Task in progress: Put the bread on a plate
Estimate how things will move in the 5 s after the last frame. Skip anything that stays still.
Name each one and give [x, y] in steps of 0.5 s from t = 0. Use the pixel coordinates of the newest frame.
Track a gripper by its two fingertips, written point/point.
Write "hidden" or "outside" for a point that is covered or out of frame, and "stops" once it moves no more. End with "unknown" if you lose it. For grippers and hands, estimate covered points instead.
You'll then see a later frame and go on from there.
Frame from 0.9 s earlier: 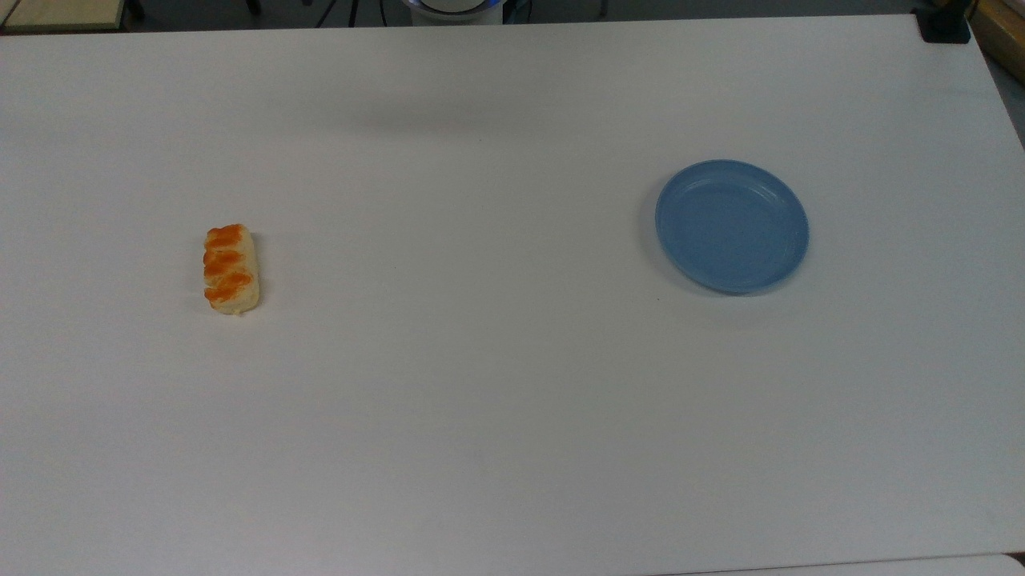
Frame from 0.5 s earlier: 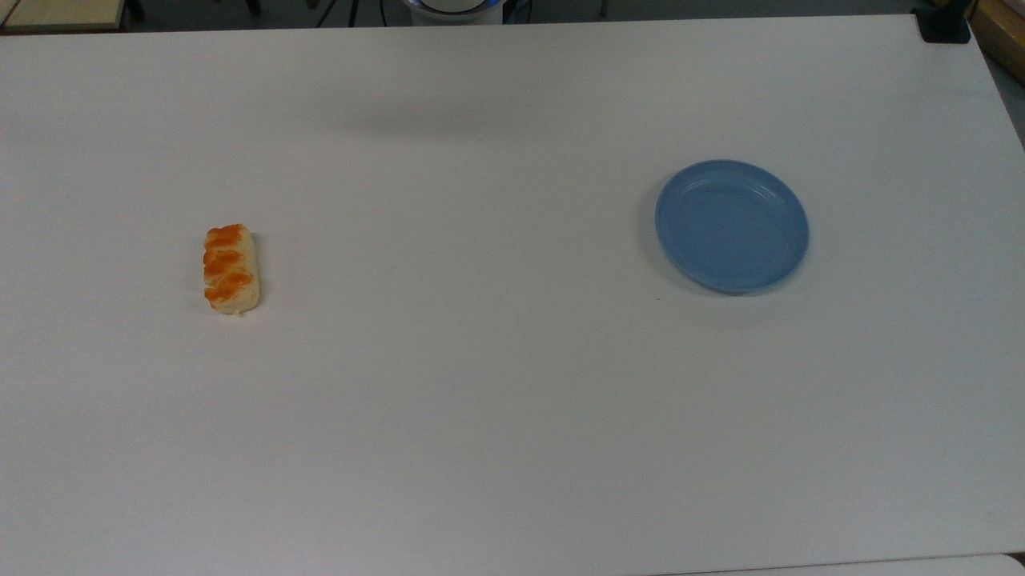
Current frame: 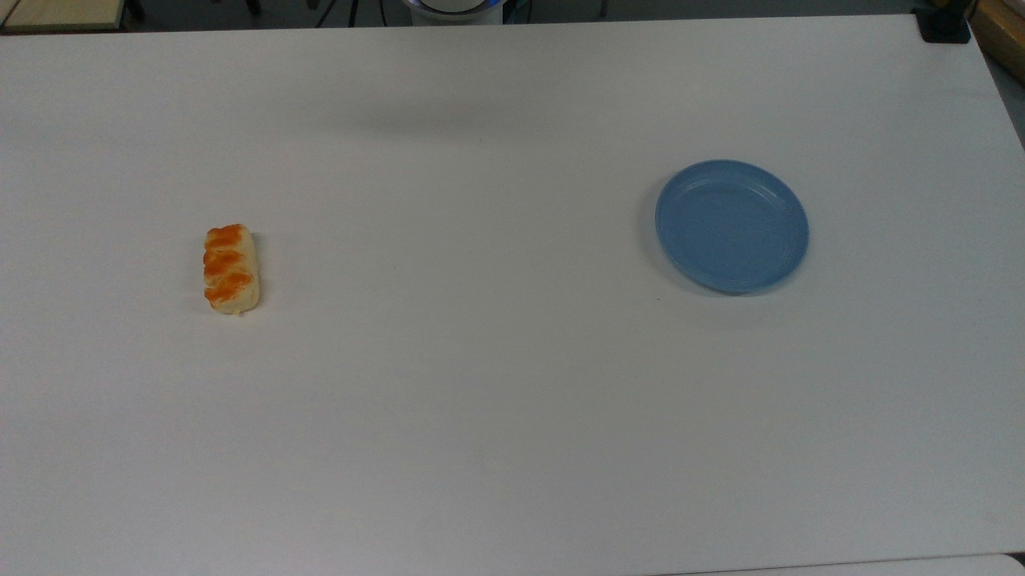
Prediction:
orange-topped bread roll: [231, 269] [231, 269] [231, 269] [231, 269] [231, 269] [231, 269] [231, 269] [228, 269] [225, 272] [302, 217] [507, 170]
gripper: outside/[311, 5] outside/[311, 5] outside/[311, 6] [220, 10]/[308, 18] [170, 86]/[262, 95] [170, 175]/[253, 174] [191, 215]/[266, 215] [184, 252]/[254, 256] [207, 265]/[241, 268] [275, 221]/[306, 223] [489, 154]/[523, 155]

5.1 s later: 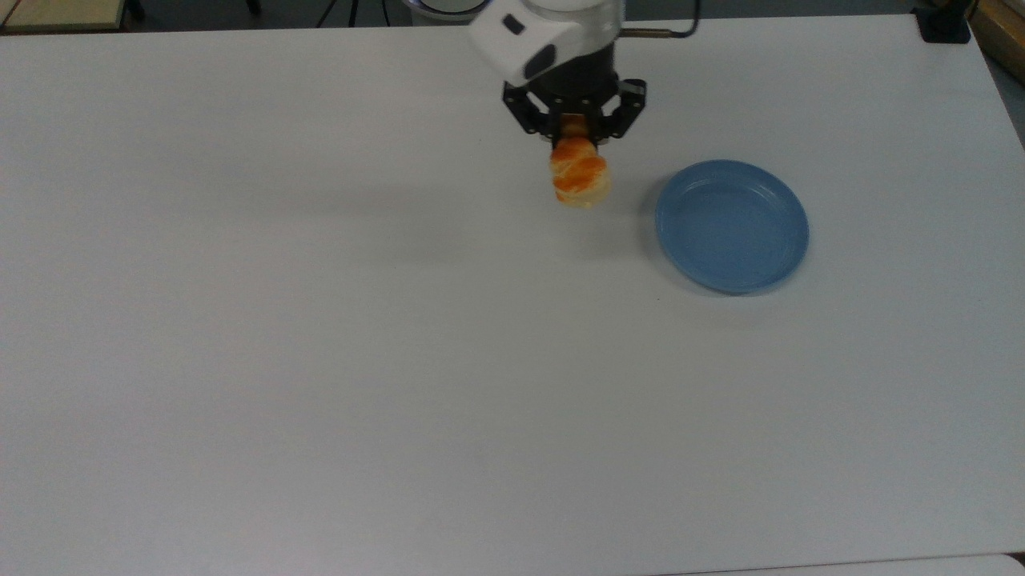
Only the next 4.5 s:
orange-topped bread roll: [578, 160] [671, 179] [713, 193] [730, 206] [732, 220] stops
gripper: [553, 152]/[586, 154] [654, 167]/[681, 172] [698, 181]/[723, 187] [711, 209]/[735, 215] [713, 212]/[746, 220] [701, 205]/[767, 220] [616, 129]/[695, 148] outside outside [256, 33]/[345, 41]

